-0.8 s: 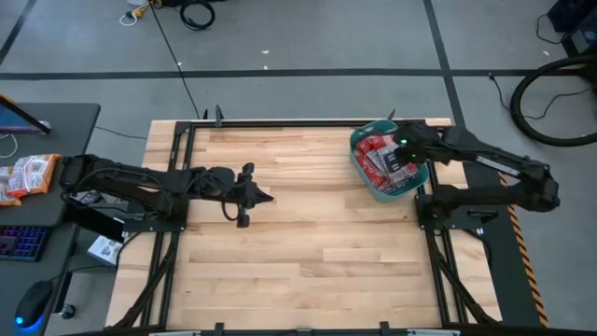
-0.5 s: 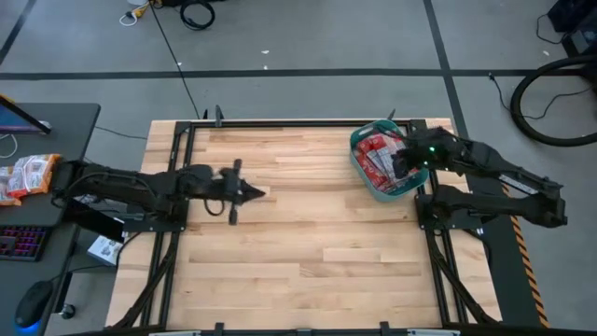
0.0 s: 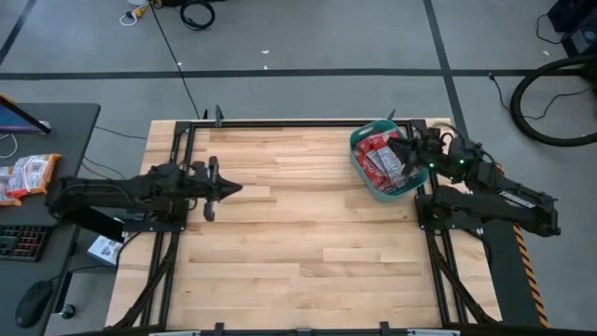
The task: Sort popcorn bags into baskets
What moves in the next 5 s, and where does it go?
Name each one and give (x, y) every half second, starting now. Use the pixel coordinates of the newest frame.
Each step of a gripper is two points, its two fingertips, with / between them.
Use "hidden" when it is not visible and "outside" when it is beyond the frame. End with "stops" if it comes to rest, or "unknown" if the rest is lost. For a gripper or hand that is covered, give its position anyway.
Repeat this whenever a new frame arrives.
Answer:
robot's left gripper: (244, 187)/(244, 188) (230, 184)/(230, 185) (226, 182)/(226, 182) (227, 180)/(227, 181) (229, 182)/(229, 183) stops
robot's right gripper: (385, 142)/(387, 140) (375, 150)/(376, 148) (377, 163)/(377, 162) (377, 167)/(377, 167) (372, 176)/(372, 174) (370, 177)/(370, 176) (371, 170)/(372, 169) stops

